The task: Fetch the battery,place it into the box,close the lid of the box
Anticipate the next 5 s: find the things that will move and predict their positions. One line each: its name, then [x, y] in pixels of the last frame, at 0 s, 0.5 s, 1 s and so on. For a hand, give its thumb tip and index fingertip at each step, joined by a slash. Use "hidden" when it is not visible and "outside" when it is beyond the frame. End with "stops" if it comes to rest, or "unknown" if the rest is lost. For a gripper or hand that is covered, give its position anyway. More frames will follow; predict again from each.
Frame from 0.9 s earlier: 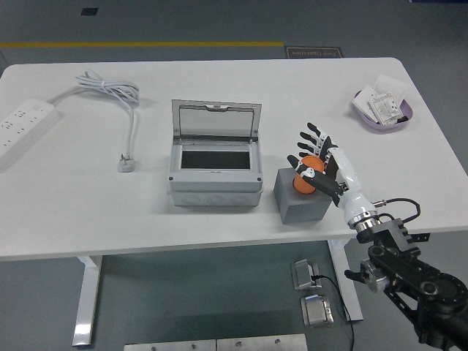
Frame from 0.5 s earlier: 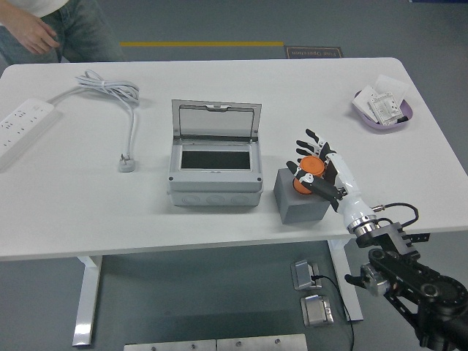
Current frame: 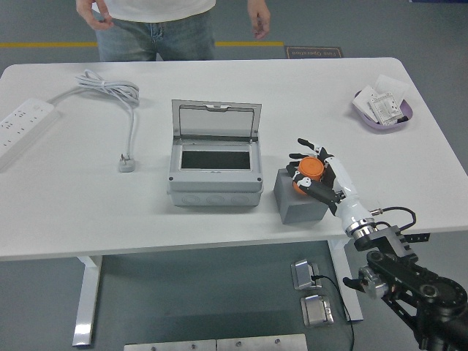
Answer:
orange cylindrical battery: [308, 175] [309, 177] [306, 177] [303, 159] [271, 141] [238, 141] [230, 144] [230, 147] [221, 162] stops
black and white robot hand: [287, 167]/[298, 140] [294, 170]/[291, 153] [291, 170]/[287, 155] [286, 152]/[281, 137] [249, 138]/[244, 129] [215, 144]/[209, 139] [207, 149]/[201, 144] [205, 148]/[198, 131] [200, 154]/[196, 123] [204, 143]/[200, 110] [201, 99]/[201, 69]
human hand on the left: [110, 21]/[112, 27] [161, 57]/[161, 67] [173, 105]/[168, 119] [179, 128]/[171, 143] [180, 131]/[172, 145] stops
human hand on the right: [256, 31]/[260, 37] [244, 37]/[248, 44] [246, 99]/[261, 113] [245, 129]/[263, 143] [243, 132]/[262, 143] [244, 132]/[263, 141] [244, 132]/[263, 140] [244, 131]/[264, 139] [244, 130]/[265, 139] [244, 131]/[264, 140] [242, 132]/[261, 144]

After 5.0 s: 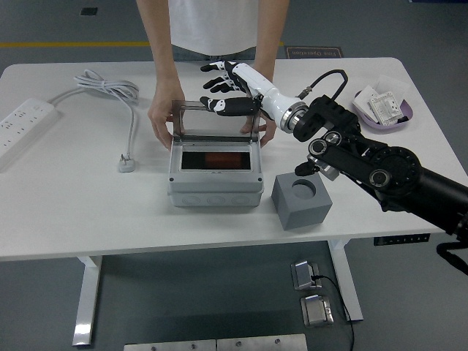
transparent hinged box lid: [216, 121] [216, 121] [216, 124] [215, 130] [214, 141] [210, 153] stops
black and white robot hand: [201, 99]/[201, 69] [202, 107]/[203, 78] [203, 123]/[203, 94] [201, 135]/[200, 107] [204, 152]/[202, 127] [226, 150]/[223, 123] [267, 148]/[267, 122] [385, 139]/[381, 104] [437, 147]/[441, 97] [449, 149]/[452, 96] [457, 148]/[458, 95]
human hand on the left: [179, 132]/[172, 143] [179, 132]/[172, 143] [179, 132]/[172, 143] [179, 130]/[172, 143] [179, 129]/[172, 144] [141, 68]/[143, 80] outside outside outside outside outside
human hand on the right: [242, 132]/[261, 144] [242, 132]/[261, 144] [243, 132]/[261, 144] [246, 130]/[262, 143] [250, 127]/[266, 139] [246, 123]/[269, 138] outside outside outside outside outside

